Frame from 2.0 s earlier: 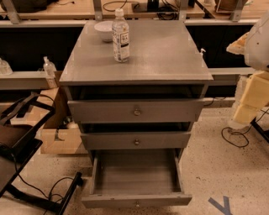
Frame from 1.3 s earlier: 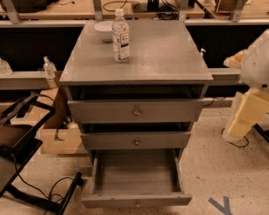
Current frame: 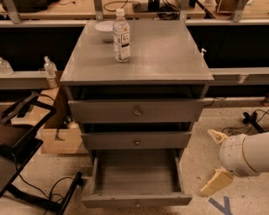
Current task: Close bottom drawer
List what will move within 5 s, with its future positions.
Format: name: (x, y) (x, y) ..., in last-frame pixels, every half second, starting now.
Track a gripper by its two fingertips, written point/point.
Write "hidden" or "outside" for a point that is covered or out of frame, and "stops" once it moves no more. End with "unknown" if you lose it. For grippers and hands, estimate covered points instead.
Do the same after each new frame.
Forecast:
robot gripper: (208, 131)/(200, 194) (205, 135)/(196, 194) (200, 145)/(189, 196) (187, 161)/(177, 189) (178, 183)/(175, 189) (175, 185)/(174, 189) (172, 189)/(172, 192) (170, 197)/(170, 200) (169, 202)/(169, 205) (167, 202)/(167, 205) (165, 203)/(165, 205)

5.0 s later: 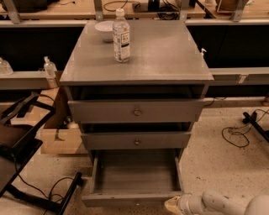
gray wooden drawer: (137, 176) (137, 175) (137, 173) (137, 168) (137, 164) (137, 162) (137, 159) (136, 156) (136, 152) (136, 148) (136, 145)
robot gripper: (165, 203)/(165, 205) (165, 202)/(165, 204) (163, 200)/(163, 202) (160, 195)/(160, 198) (156, 191)/(156, 194) (155, 190)/(156, 193) (152, 187)/(153, 190) (150, 184)/(150, 187) (148, 182)/(149, 184) (147, 178)/(148, 181) (145, 173)/(146, 176)

